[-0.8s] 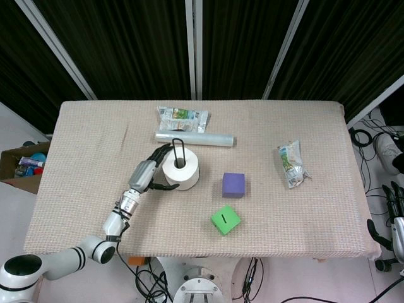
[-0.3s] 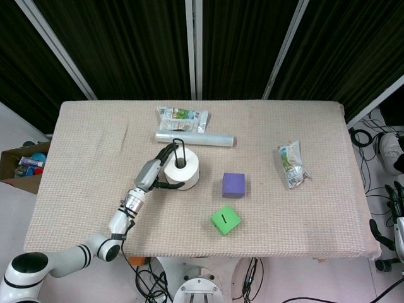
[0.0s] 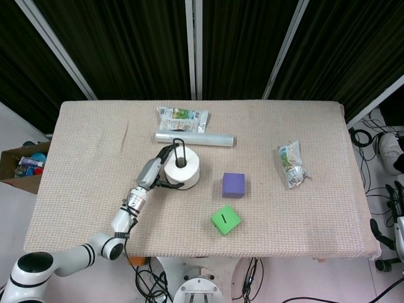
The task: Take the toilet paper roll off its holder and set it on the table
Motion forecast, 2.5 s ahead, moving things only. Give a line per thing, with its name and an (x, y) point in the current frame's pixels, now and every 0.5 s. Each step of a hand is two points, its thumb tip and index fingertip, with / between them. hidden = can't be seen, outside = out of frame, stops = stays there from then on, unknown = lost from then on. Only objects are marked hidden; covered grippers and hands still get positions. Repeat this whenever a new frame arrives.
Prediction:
white toilet paper roll: (182, 168) (179, 161) (144, 134) (111, 121) (112, 161) (117, 178)
left robot hand: (184, 184)/(179, 145) (182, 175)/(172, 134) (149, 156)/(122, 103) (119, 146)/(82, 88) (118, 177)/(97, 134) (116, 196)/(100, 153)
right robot hand: (372, 218)/(386, 184) (374, 219)/(388, 185) (371, 220)/(386, 186) (369, 220)/(384, 186) (367, 220)/(380, 186) (364, 221)/(377, 187)

